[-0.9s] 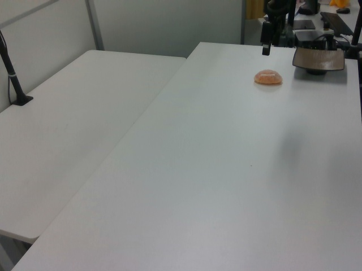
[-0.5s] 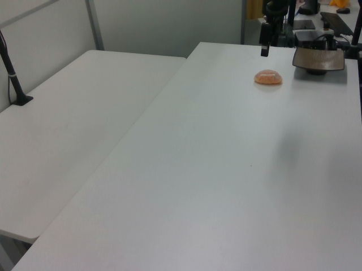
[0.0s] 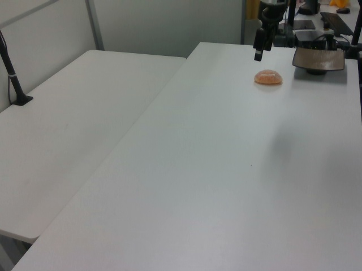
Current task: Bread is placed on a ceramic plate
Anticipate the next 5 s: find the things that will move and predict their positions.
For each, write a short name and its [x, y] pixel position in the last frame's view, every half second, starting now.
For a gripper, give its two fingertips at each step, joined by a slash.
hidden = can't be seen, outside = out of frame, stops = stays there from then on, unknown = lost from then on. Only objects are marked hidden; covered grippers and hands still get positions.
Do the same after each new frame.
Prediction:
bread roll: [268, 77] [268, 77] [268, 77] [268, 77] [268, 77] [270, 78] [271, 78] [271, 68] [283, 51] [302, 45] [310, 57]
gripper: [266, 51]/[258, 60] [260, 54]/[250, 65] [268, 54]/[259, 65] [275, 59]/[265, 70] [274, 63]/[266, 75] [272, 68]/[264, 80] [269, 72]/[265, 79] [267, 66]/[262, 72] [283, 41]/[276, 46] [305, 39]/[299, 45] [311, 47]/[306, 55]

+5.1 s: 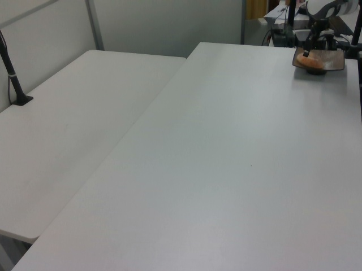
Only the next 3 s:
gripper: [311, 49]/[306, 56] [311, 47]/[305, 56] [310, 36]/[303, 44] [294, 29]/[283, 34] [287, 23]/[275, 28] [281, 35]/[271, 44] [278, 41]/[270, 52]

